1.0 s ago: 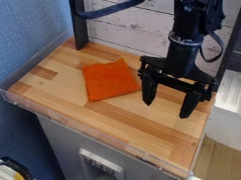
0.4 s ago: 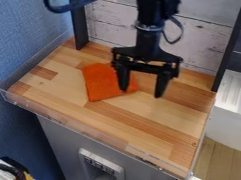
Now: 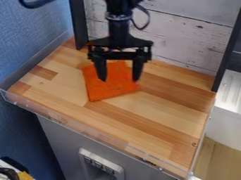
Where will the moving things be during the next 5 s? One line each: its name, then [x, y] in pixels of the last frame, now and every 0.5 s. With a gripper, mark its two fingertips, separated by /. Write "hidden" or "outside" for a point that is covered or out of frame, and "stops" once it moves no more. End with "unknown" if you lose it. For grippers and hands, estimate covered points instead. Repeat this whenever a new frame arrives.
orange cloth: [109, 80] [109, 80] [109, 80] [109, 80] [109, 80] [107, 82] [106, 84] [104, 86] [99, 88] [92, 91] [88, 92]
robot gripper: [103, 81]/[135, 81] [94, 69]/[124, 67] [91, 61]/[119, 58] [99, 61]/[115, 59] [109, 68]/[115, 68] [108, 76]/[114, 76] [107, 84]/[113, 84] [107, 91]/[112, 91] [99, 87]/[107, 89] [88, 80]/[101, 83] [82, 76]/[97, 80]

